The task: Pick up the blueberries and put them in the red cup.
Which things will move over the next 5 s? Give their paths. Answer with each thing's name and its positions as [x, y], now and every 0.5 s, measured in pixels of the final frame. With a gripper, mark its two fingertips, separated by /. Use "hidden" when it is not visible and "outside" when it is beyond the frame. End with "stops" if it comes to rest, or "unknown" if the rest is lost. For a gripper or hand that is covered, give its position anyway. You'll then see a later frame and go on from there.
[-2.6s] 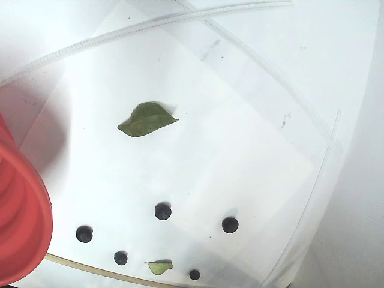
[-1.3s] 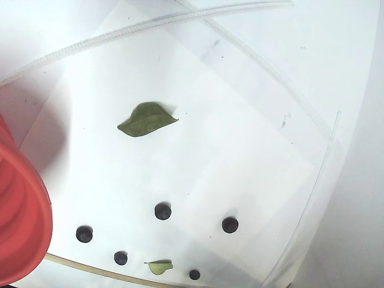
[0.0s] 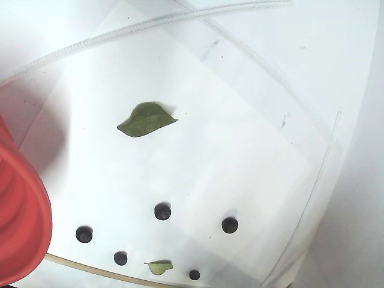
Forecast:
pink-tipped black gripper: outside outside outside outside outside outside [170, 266]/[192, 280] [164, 251]/[188, 266] [159, 237]/[183, 252] [156, 224]/[180, 239] [154, 211]/[178, 227]

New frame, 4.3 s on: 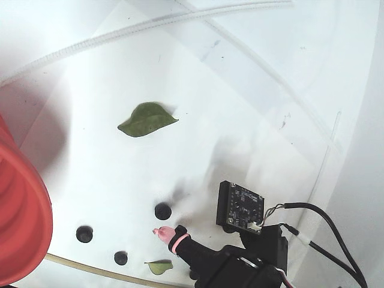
pink-tipped black gripper: [155, 232]/[179, 247] [158, 212]/[181, 229] [148, 209]/[172, 226] [144, 204]/[169, 221] [139, 206]/[164, 223] [139, 206]/[163, 221] [141, 207]/[163, 221] [140, 207]/[163, 220] [141, 207]/[163, 220] [144, 207]/[167, 220] [151, 209]/[174, 222]

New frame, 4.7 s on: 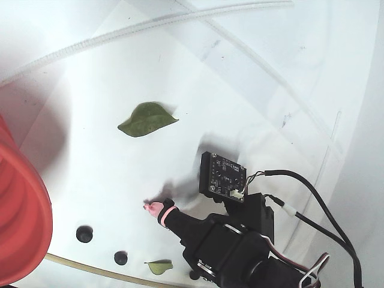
dark blueberry: hidden hidden hidden hidden hidden [154, 260] [129, 278] [82, 286] [41, 282] [20, 277] hidden
pink-tipped black gripper: [146, 207]/[168, 220] [154, 210]/[177, 223] [162, 213]/[186, 226] [170, 217]/[196, 229] [147, 240]/[181, 248] [124, 263]/[167, 268] [95, 281]/[143, 282] [46, 287]/[96, 287] [10, 286]/[54, 285] [9, 279]/[47, 277] [30, 267]/[76, 269]

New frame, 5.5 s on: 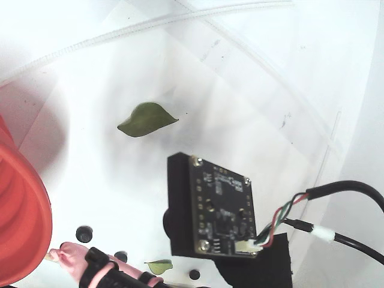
pink-tipped black gripper: [52, 255]/[106, 260] [123, 244]/[167, 259] [181, 242]/[212, 260] [211, 247]/[236, 265] [222, 250]/[244, 268] [226, 247]/[245, 265] [227, 245]/[245, 263] [215, 242]/[233, 260] [216, 234]/[233, 253] [218, 226]/[234, 245] [218, 220]/[234, 239]

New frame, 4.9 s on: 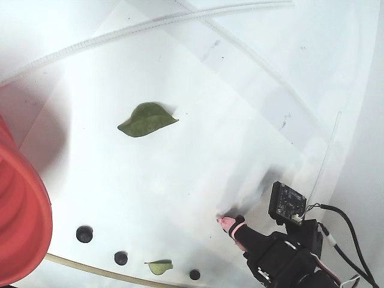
pink-tipped black gripper: [219, 220]/[235, 239] [214, 219]/[230, 239] [214, 218]/[229, 238] [214, 218]/[229, 238] [217, 214]/[231, 234] [220, 210]/[234, 231] [221, 208]/[234, 229] [214, 213]/[228, 234] [214, 213]/[229, 233] [219, 209]/[232, 230] [222, 209]/[235, 229]

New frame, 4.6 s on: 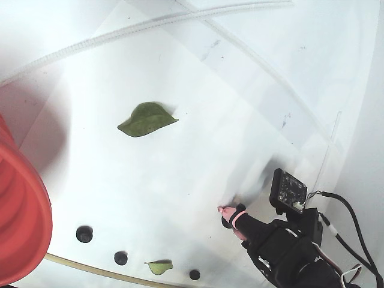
dark blueberry: [229, 221] [232, 221] [235, 221] [233, 222] [223, 227] [201, 241] [181, 255] [151, 276] hidden hidden hidden
pink-tipped black gripper: [220, 209]/[233, 229] [223, 210]/[236, 230] [226, 211]/[239, 230] [224, 210]/[238, 232] [214, 213]/[228, 238] [190, 226]/[209, 253] [169, 240]/[190, 270] [136, 264]/[163, 284] [96, 276]/[129, 287] [55, 279]/[93, 287] [18, 277]/[60, 287]

